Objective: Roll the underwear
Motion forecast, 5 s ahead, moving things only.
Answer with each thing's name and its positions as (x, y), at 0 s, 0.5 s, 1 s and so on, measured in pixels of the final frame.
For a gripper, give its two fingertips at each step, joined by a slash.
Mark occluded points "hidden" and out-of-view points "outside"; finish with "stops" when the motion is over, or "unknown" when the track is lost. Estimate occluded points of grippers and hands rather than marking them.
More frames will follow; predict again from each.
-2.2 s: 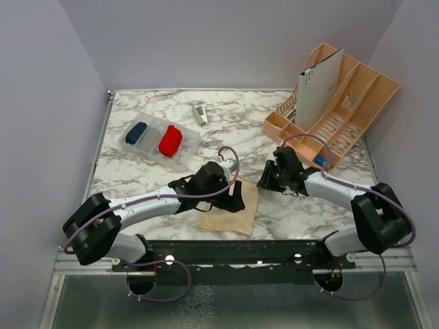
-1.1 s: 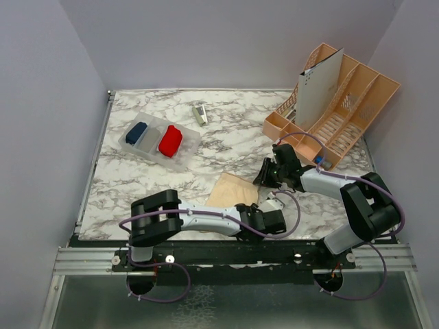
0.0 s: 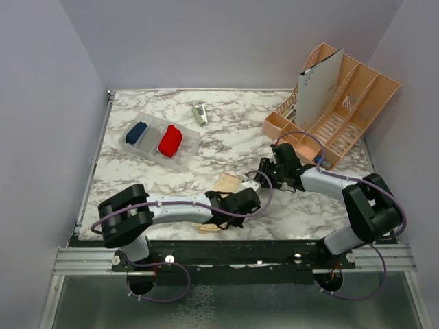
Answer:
beige underwear: (227, 204) (226, 204) (226, 204) (226, 201) (225, 195) (218, 193) (212, 196) (209, 200) (207, 205) (202, 208) (201, 209)
robot's left gripper: (240, 220)/(240, 220) (244, 223)/(244, 223) (242, 220)/(242, 220) (239, 220)/(239, 220) (235, 213)/(235, 213) (218, 205)/(218, 205) (212, 210)/(212, 210) (209, 213)/(209, 213) (206, 216)/(206, 216) (203, 220)/(203, 220) (202, 221)/(202, 221)
robot's right gripper: (252, 183)/(261, 185) (251, 185)/(258, 187) (251, 184)/(251, 184) (255, 177)/(255, 177) (248, 165)/(248, 165) (231, 159)/(232, 159) (218, 163)/(219, 162) (203, 169)/(205, 169) (200, 173)/(201, 173) (189, 178)/(190, 178) (185, 183)/(187, 183)

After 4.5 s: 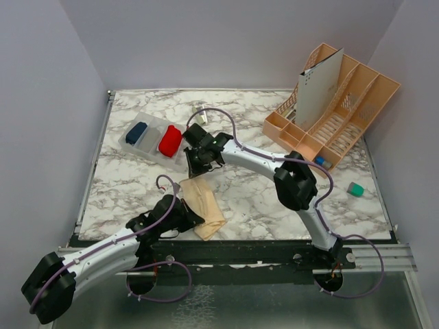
beige underwear: (202, 208) (201, 209) (202, 210) (204, 210) (206, 210) (209, 211) (211, 211) (213, 211) (215, 212) stops
robot's left gripper: (203, 220)/(203, 220) (203, 220)/(203, 220) (201, 224)/(202, 224) (191, 222)/(202, 216) (183, 213)/(202, 204) (177, 202)/(197, 192) (185, 200)/(201, 193) (208, 200)/(218, 196) (208, 191)/(224, 186) (207, 184)/(221, 183) (218, 178)/(223, 177)
robot's right gripper: (190, 178)/(191, 177) (186, 184)/(187, 183) (185, 184)/(187, 183) (175, 182)/(186, 179) (204, 169)/(217, 168) (215, 197)/(227, 197) (215, 202)/(226, 203) (230, 191)/(241, 193) (233, 191)/(243, 193) (228, 185)/(234, 187) (229, 173)/(234, 174)

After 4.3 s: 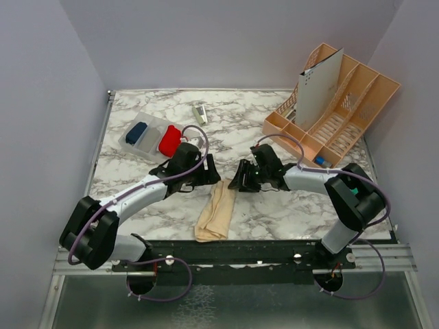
beige underwear: (217, 212) (217, 211) (217, 210) (217, 209) (218, 208) (218, 207) (218, 206) (218, 205) stops
robot's left gripper: (204, 180)/(219, 178) (214, 183)/(221, 182) (215, 175)/(223, 174) (208, 180)/(219, 179) (214, 204)/(225, 204) (216, 210)/(218, 210) (213, 216)/(214, 216) (202, 210)/(214, 209) (207, 204)/(221, 204) (210, 210)/(217, 211) (213, 212)/(213, 212)
robot's right gripper: (229, 187)/(238, 190) (229, 179)/(233, 180) (230, 171)/(237, 172) (236, 169)/(246, 171) (227, 173)/(236, 174) (225, 179)/(233, 179) (219, 178)/(228, 178) (225, 177)/(234, 177) (226, 171)/(234, 171) stops

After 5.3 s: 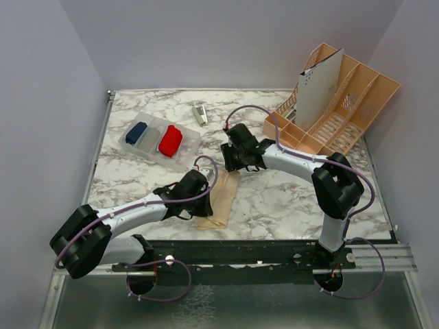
robot's left gripper: (212, 213)/(212, 213) (211, 214)/(211, 214) (206, 214)/(206, 214) (206, 214)/(206, 214) (204, 213)/(204, 213) (196, 215)/(196, 215) (193, 214)/(196, 213) (187, 204)/(200, 202) (181, 199)/(193, 197) (192, 209)/(203, 208) (211, 211)/(220, 211)
robot's right gripper: (227, 168)/(236, 165) (226, 168)/(234, 164) (225, 176)/(231, 171) (229, 177)/(232, 174) (230, 176)/(230, 176) (226, 170)/(226, 170) (221, 165)/(226, 164) (216, 172)/(217, 171) (211, 188)/(211, 188) (208, 177)/(209, 177) (201, 164)/(203, 163)

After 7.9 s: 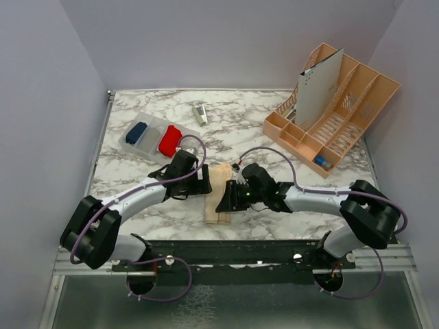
beige underwear: (219, 194) (219, 194) (219, 193) (223, 193) (224, 193) (226, 191) (228, 191) (226, 191) stops
robot's left gripper: (191, 190)/(210, 189) (192, 186)/(211, 184) (195, 186)/(213, 184) (201, 176)/(211, 175) (202, 173)/(209, 173) (201, 169)/(215, 170) (200, 187)/(215, 187) (206, 202)/(219, 201) (206, 205)/(219, 204) (217, 216)/(220, 217) (219, 217)/(221, 216)
robot's right gripper: (217, 210)/(223, 210) (213, 215)/(218, 215) (218, 210)/(218, 210) (227, 216)/(227, 216) (231, 213)/(231, 213) (232, 211)/(239, 210) (234, 208)/(251, 206) (233, 210)/(245, 210) (230, 212)/(239, 212) (227, 212)/(235, 212) (227, 213)/(233, 214)

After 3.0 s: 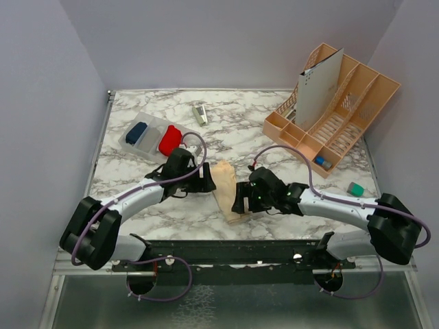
robot's left gripper: (200, 186)/(215, 186) (206, 202)/(219, 201) (206, 205)/(219, 204) (217, 216)/(220, 216) (219, 217)/(221, 216) (212, 214)/(221, 213) (207, 219)/(221, 216) (211, 224)/(223, 220) (214, 225)/(222, 221) (214, 221)/(219, 218) (213, 218)/(214, 218)
robot's right gripper: (233, 208)/(251, 206) (233, 210)/(246, 210) (231, 212)/(239, 212) (227, 212)/(235, 212) (227, 213)/(233, 214) (230, 216)/(232, 217) (230, 220)/(231, 221) (228, 220)/(229, 221) (227, 218)/(228, 219) (227, 218)/(228, 220) (222, 215)/(229, 220)

